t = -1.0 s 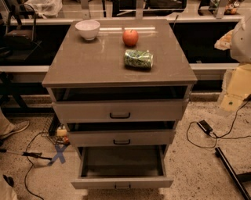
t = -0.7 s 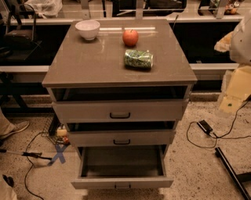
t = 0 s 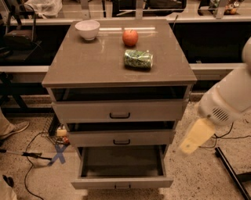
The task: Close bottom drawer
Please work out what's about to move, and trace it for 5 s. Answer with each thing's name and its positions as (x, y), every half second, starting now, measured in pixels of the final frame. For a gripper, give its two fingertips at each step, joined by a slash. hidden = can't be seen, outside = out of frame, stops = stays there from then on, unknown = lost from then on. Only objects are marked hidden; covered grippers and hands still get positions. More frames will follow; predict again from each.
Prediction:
robot gripper with yellow fingers: (183, 155)/(179, 149) (153, 173)/(150, 168) (151, 176)/(147, 171) (146, 180)/(143, 175) (141, 186)/(139, 182) (138, 190)/(136, 187) (135, 197)/(133, 193) (136, 197)/(135, 193) (139, 197)/(138, 193) (146, 196)/(145, 192) (150, 191)/(149, 187)

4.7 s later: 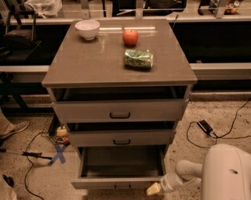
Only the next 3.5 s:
grey drawer with black handle: (122, 167) (122, 164) (122, 161) (122, 159) (122, 155) (122, 152) stops
robot gripper with yellow fingers: (148, 195)/(147, 191) (151, 189)/(150, 185) (148, 181)/(147, 177) (147, 177)/(147, 173) (146, 175)/(146, 171) (143, 165)/(143, 162) (144, 161)/(144, 158) (145, 161)/(145, 158)

